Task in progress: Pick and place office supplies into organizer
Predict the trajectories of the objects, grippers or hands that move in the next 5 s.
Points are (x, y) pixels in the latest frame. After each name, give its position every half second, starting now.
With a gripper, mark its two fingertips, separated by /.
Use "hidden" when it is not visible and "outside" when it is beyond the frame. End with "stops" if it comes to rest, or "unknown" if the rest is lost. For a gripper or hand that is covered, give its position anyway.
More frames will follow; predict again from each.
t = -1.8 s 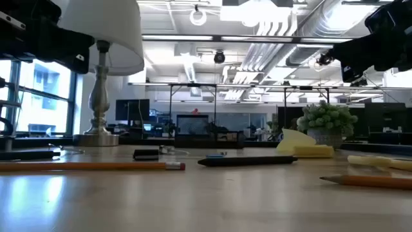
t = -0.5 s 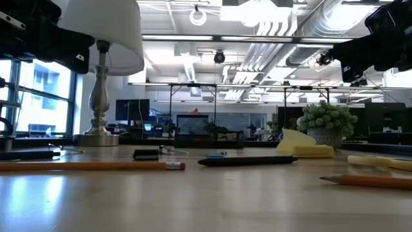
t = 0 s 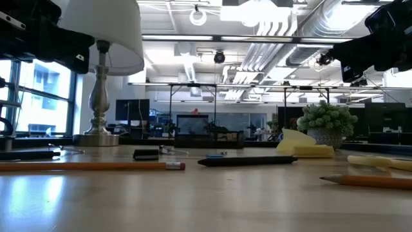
robot's left gripper: (93, 41)/(93, 41) (93, 41)/(93, 41) (93, 41)/(93, 41) (93, 41)/(93, 41) (99, 39)/(99, 38) (99, 38)/(99, 38) (99, 39)/(99, 39) (96, 36)/(96, 36) (99, 22)/(99, 22) (121, 36)/(118, 29) (140, 35)/(138, 29)
robot's right gripper: (333, 51)/(329, 54) (333, 51)/(329, 54) (333, 51)/(329, 54) (333, 51)/(329, 54) (333, 51)/(329, 54) (333, 51)/(329, 54) (333, 51)/(329, 54) (333, 51)/(329, 54) (332, 30)/(328, 34) (312, 48)/(311, 51) (271, 52)/(273, 57)

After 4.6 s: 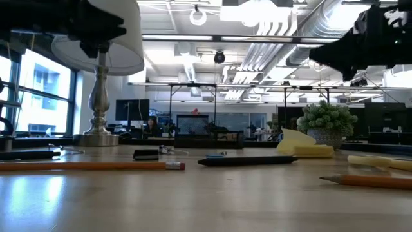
small binder clip: (223, 154) (223, 154) (223, 154) (223, 154) (223, 154) (223, 154) (213, 135) (197, 109) (193, 111) hidden hidden
robot's left gripper: (127, 29)/(125, 21) (142, 35)/(139, 29) (142, 13)/(142, 8) (147, 35)/(146, 32) (147, 38)/(146, 35) (147, 40)/(146, 37) (147, 40)/(146, 37) (147, 38)/(146, 35) (146, 47)/(145, 45) (146, 50)/(145, 47) (144, 57)/(143, 54)
robot's right gripper: (308, 56)/(307, 60) (263, 67)/(265, 70) (229, 114)/(232, 114) (221, 146)/(225, 145) (223, 158)/(226, 156) (225, 160)/(227, 158) (222, 143)/(223, 142) (194, 107)/(196, 106) (192, 111)/(194, 110) (194, 112)/(196, 111) (196, 111)/(200, 109)

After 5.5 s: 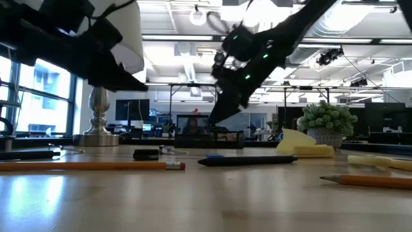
binder clip with silver handles: (171, 151) (171, 151) (171, 151) (171, 151) (171, 151) (188, 131) (194, 110) (195, 134) (189, 144) stops
robot's left gripper: (149, 92)/(147, 90) (184, 122)/(185, 125) (175, 141)/(170, 143) (167, 151)/(162, 155) (169, 152)/(165, 155) (193, 121)/(193, 125) (192, 106)/(193, 109) (197, 108)/(197, 110) (206, 79)/(204, 76) (156, 73)/(147, 64) (148, 129)/(138, 129)
robot's right gripper: (210, 121)/(214, 121) (236, 86)/(240, 89) (253, 98)/(255, 100) (252, 97)/(254, 97) (252, 96)/(253, 97) (252, 97)/(254, 97) (256, 105)/(257, 105) (256, 103)/(256, 104) (281, 110)/(274, 115) (314, 100)/(301, 104) (310, 92)/(301, 96)

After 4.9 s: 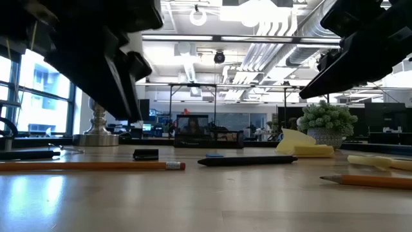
orange pencil with eraser: (89, 166) (89, 166) (89, 166) (89, 167) (89, 167) (88, 167) (88, 168) (90, 157) (103, 91) (119, 0) (119, 2)
robot's left gripper: (140, 124)/(130, 123) (157, 143)/(151, 144) (131, 143)/(124, 141) (132, 152)/(128, 151) (128, 181)/(128, 182) (121, 182)/(120, 183) (121, 189)/(120, 192) (128, 182)/(128, 183) (157, 86)/(157, 86) outside outside
robot's right gripper: (310, 92)/(301, 96) (311, 95)/(303, 99) (332, 87)/(319, 93) (339, 85)/(322, 89) (325, 88)/(311, 89) (324, 88)/(310, 89) (321, 82)/(308, 84) (313, 78)/(302, 79) (299, 37)/(290, 47) outside outside

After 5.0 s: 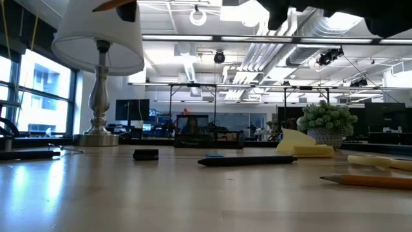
orange pencil with eraser: (119, 2) (115, 2) (110, 2) (109, 2) (110, 3) (152, 28) (194, 60) (205, 86) (206, 105) (204, 115) (201, 121)
robot's right gripper: outside outside outside outside outside outside (210, 33)/(210, 33) (211, 58)/(211, 58) (209, 86)/(210, 86) (208, 81)/(210, 83) (228, 53)/(228, 58)

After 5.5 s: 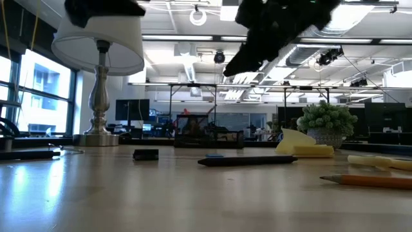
robot's left gripper: (146, 14)/(152, 3) (59, 114)/(60, 108) (39, 124)/(45, 122) (19, 156)/(27, 157) (24, 161)/(30, 162) (31, 160)/(34, 160) (90, 99)/(91, 98) outside outside outside outside
robot's right gripper: (227, 71)/(225, 75) (254, 81)/(250, 82) (266, 88)/(262, 85) (264, 86)/(261, 83) (263, 85)/(261, 83) (263, 85)/(261, 83) (248, 50)/(246, 51) outside outside outside outside

